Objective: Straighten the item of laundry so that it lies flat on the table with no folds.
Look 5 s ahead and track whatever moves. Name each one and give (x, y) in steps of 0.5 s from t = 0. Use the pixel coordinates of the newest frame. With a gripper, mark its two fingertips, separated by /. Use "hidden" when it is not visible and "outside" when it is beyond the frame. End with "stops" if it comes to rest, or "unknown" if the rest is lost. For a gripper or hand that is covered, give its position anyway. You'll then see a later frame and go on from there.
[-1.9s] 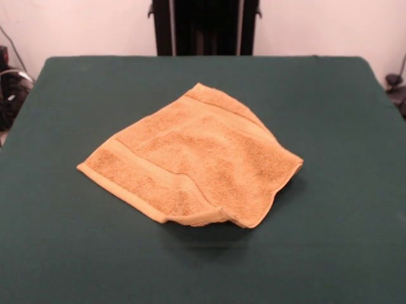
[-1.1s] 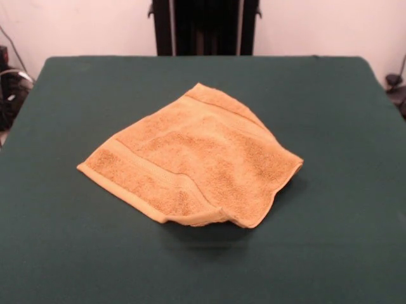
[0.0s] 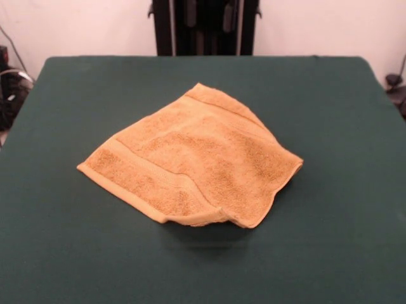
orange towel: (195, 160) (195, 160) (195, 160) (195, 160) (195, 160) (195, 160) (195, 160) (196, 162) (199, 168) stops
gripper: (224, 34)/(196, 29) (224, 85)/(198, 80) (226, 122)/(201, 118) (248, 139)/(222, 135) (277, 144)/(249, 141) (284, 151)/(257, 147) (300, 168)/(274, 164) (302, 176)/(276, 172) (316, 168)/(292, 162) (333, 146)/(331, 145) (331, 144)/(331, 144)

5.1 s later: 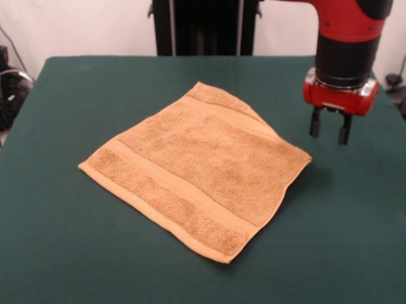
orange towel: (200, 169) (200, 169) (200, 169) (200, 169) (200, 170) (200, 170) (202, 170) (209, 162) (224, 149) (226, 161) (226, 162)
gripper: (332, 144)/(326, 143) (325, 146)/(301, 138) (302, 145)/(279, 136) (293, 151)/(271, 141) (283, 168)/(262, 157) (280, 168)/(267, 161) (273, 165)/(273, 165) (276, 143)/(276, 143) (270, 71)/(270, 71) (215, 102)/(194, 92) (218, 134)/(198, 123)

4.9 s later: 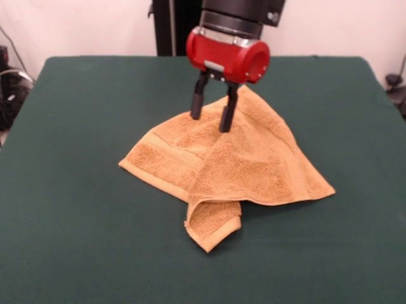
gripper: (217, 133)/(197, 123) (235, 135)/(216, 125) (224, 100)/(203, 89) (139, 39)/(119, 29) (53, 30)/(37, 18) (66, 45)/(49, 35) (92, 67)/(74, 59) (105, 90)/(86, 82) (140, 110)/(119, 102) (161, 127)/(139, 120) (169, 145)/(148, 137)

